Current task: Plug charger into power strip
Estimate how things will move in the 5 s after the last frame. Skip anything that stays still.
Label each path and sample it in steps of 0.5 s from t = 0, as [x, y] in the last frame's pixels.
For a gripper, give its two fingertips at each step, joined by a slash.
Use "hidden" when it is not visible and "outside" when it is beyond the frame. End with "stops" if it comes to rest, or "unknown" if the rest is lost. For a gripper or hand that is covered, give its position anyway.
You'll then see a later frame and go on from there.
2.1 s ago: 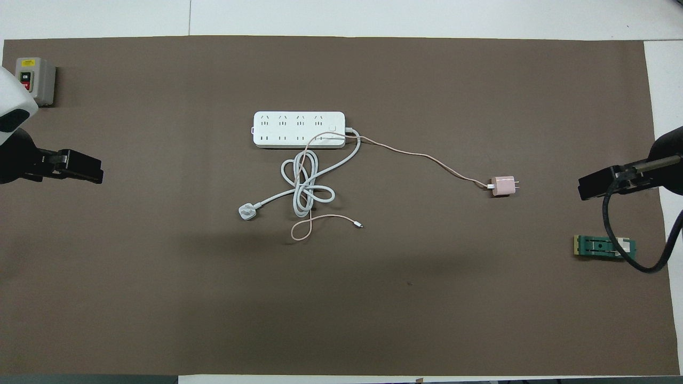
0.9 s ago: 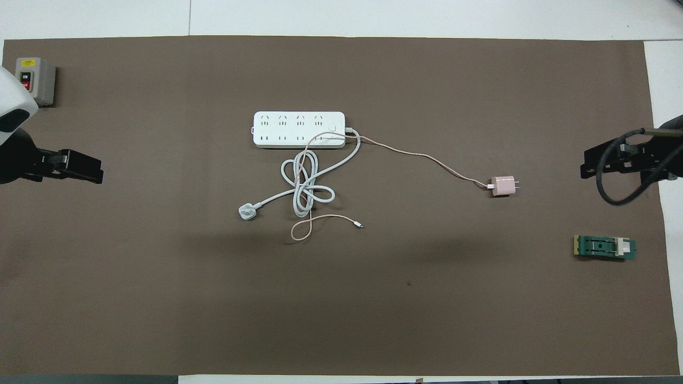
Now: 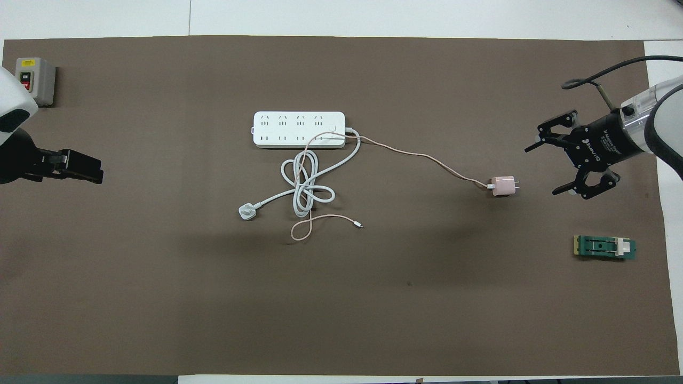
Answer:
pink charger: [504, 186] [504, 186] [504, 186] [502, 183] [501, 181] [484, 168] [432, 150] [350, 160] [305, 167] stops
robot's left gripper: [96, 176]/[39, 175] [96, 176]/[39, 175] [96, 176]/[39, 175] [96, 176]/[39, 175] [122, 168]/[73, 171] [218, 144]/[200, 153] [264, 138]/[261, 154] [277, 133]/[278, 153] [290, 156]/[292, 176] [291, 162]/[294, 180] [300, 165]/[302, 178]
robot's right gripper: [543, 192]/[523, 153] [516, 187]/[505, 150] [504, 196]/[495, 161] [509, 199]/[499, 164] [503, 189]/[498, 171] [490, 176]/[485, 157] [414, 162]/[408, 140] [330, 173]/[326, 149] [307, 182]/[304, 158] stops

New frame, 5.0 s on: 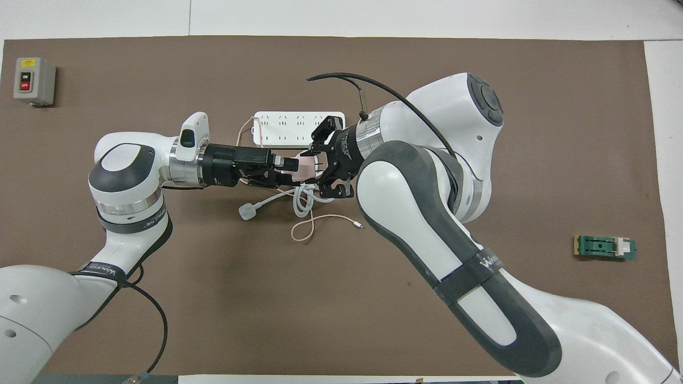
pink charger: [304, 167] [304, 167] [304, 167] [303, 167] [297, 164] [266, 149] [252, 131] [243, 109] hidden hidden hidden
robot's left gripper: [302, 165]/[303, 178] [304, 165]/[304, 177] [308, 169]/[308, 177] [309, 174]/[309, 177] [306, 173]/[307, 176] [272, 158]/[268, 158] [242, 139]/[236, 133] [241, 114]/[238, 102] [245, 110]/[245, 98] [250, 129]/[250, 117] [246, 133]/[247, 121]
robot's right gripper: [309, 181]/[306, 157] [309, 181]/[306, 157] [309, 180]/[305, 157] [309, 181]/[305, 157] [324, 170]/[322, 125] [415, 151]/[399, 103] [546, 145]/[498, 126] [631, 151]/[571, 161] [634, 164]/[575, 171] stops

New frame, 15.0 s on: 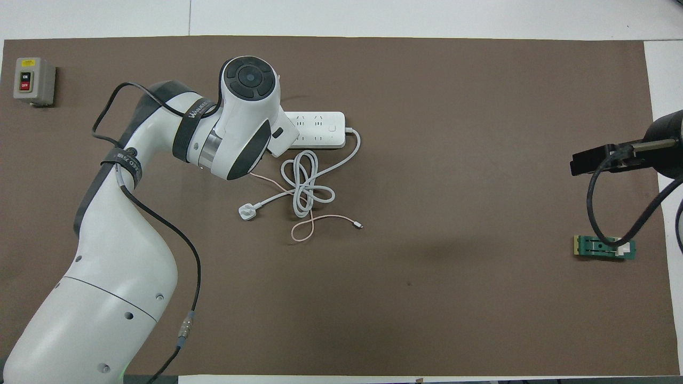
robot's left gripper: [255, 142]/[255, 131] [262, 147]/[261, 115] [253, 130]/[248, 90] [199, 115]/[176, 70] [113, 145]/[67, 115] [91, 142]/[30, 132] [79, 158]/[19, 152] [75, 168]/[12, 163] [84, 173]/[22, 173] [93, 180]/[31, 180] [104, 182]/[43, 183]

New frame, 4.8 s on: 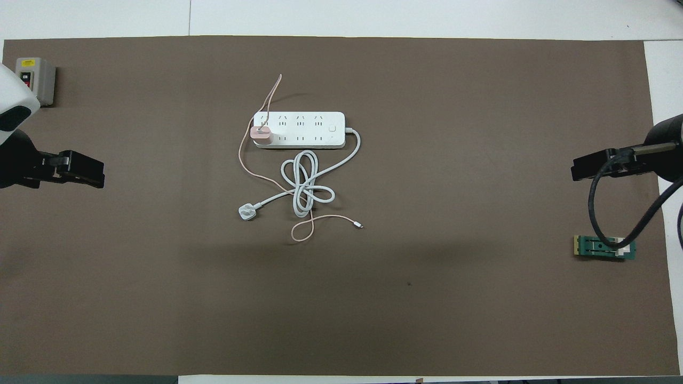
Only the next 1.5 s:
robot's left gripper: [100, 181]/[38, 181] [95, 187]/[35, 188] [85, 188]/[25, 188] [85, 187]/[25, 187]

